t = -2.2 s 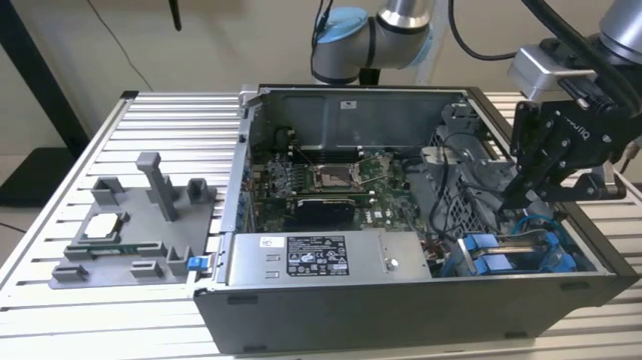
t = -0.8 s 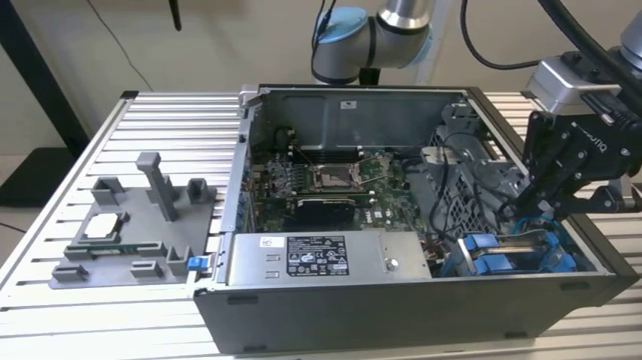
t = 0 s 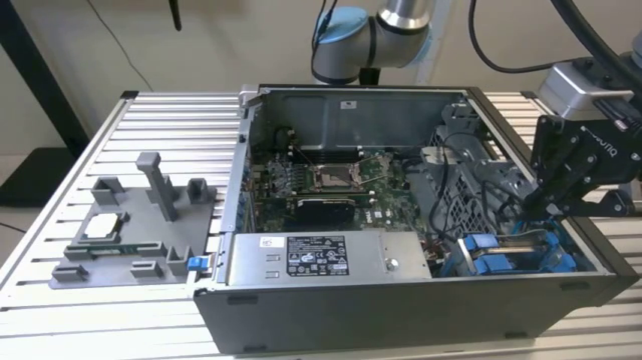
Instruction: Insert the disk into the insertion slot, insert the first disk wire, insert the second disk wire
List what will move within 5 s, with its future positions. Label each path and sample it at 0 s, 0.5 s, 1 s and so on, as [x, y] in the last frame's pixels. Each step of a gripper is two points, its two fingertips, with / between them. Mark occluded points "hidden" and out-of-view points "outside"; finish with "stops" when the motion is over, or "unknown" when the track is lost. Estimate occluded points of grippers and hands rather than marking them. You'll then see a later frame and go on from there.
gripper: [536, 210]/[536, 210] [537, 212]/[537, 212] [537, 214]/[537, 214] [539, 216]/[539, 216] [538, 219]/[538, 219] [537, 220]/[537, 220] [537, 220]/[537, 220] [537, 220]/[537, 220] [537, 224]/[537, 224] stops

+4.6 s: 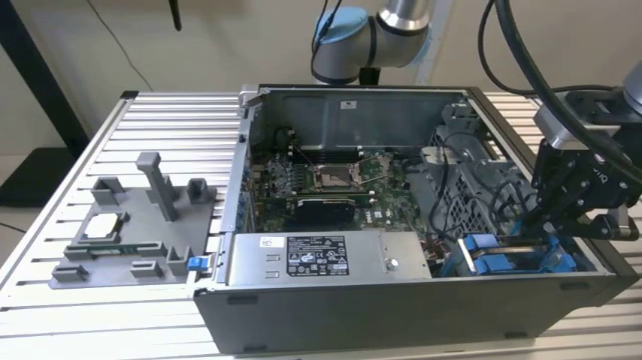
gripper: [535, 226]/[535, 226] [535, 227]/[535, 227] [534, 227]/[534, 227] [534, 228]/[534, 228] [532, 230]/[532, 230] [527, 220]/[539, 241] [525, 192]/[559, 253] [533, 180]/[570, 241] [537, 173]/[575, 235] [538, 173]/[576, 235] [545, 172]/[584, 233]

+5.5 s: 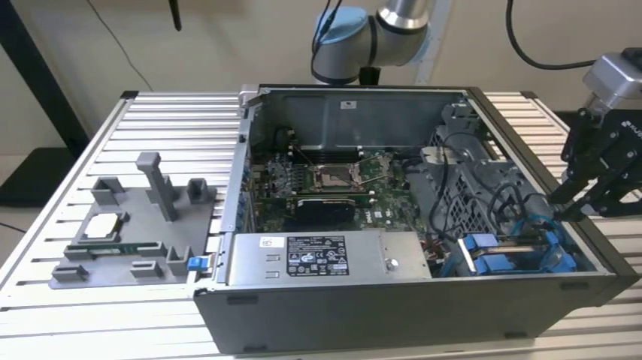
gripper: [555, 171]/[595, 232] [565, 170]/[608, 230] [573, 169]/[617, 229] [568, 170]/[611, 229] [565, 170]/[608, 229] [564, 172]/[606, 231] [562, 174]/[603, 233] [559, 174]/[600, 232] stops

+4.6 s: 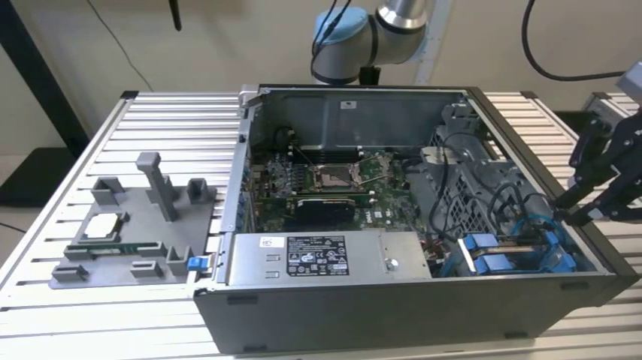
gripper: [558, 177]/[601, 235] [556, 177]/[598, 236] [555, 178]/[596, 236] [554, 178]/[595, 237] [554, 178]/[595, 237] [564, 212]/[564, 212] [564, 212]/[564, 212] [564, 212]/[564, 212] [566, 209]/[566, 209] [563, 205]/[563, 205] [555, 204]/[555, 204]

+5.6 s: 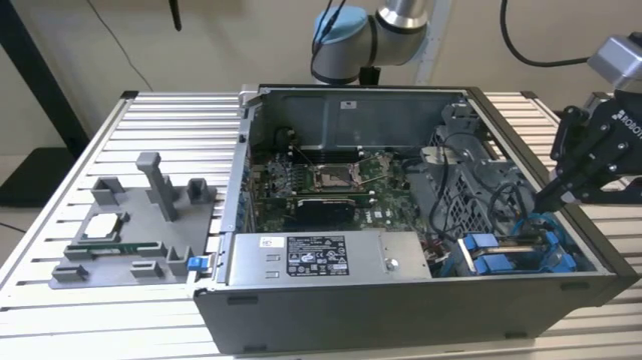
black disk cable: [509, 198] [506, 197] [504, 196] [499, 196] [495, 197] [493, 199] [495, 200] [497, 201] [499, 202] stops
gripper: [548, 202]/[548, 202] [542, 200]/[542, 200] [536, 199]/[536, 199] [526, 198]/[526, 198] [513, 199]/[513, 199] [512, 207]/[512, 207] [514, 216]/[514, 216] [517, 217]/[517, 217] [521, 216]/[521, 216] [524, 217]/[524, 217] [525, 219]/[525, 219]

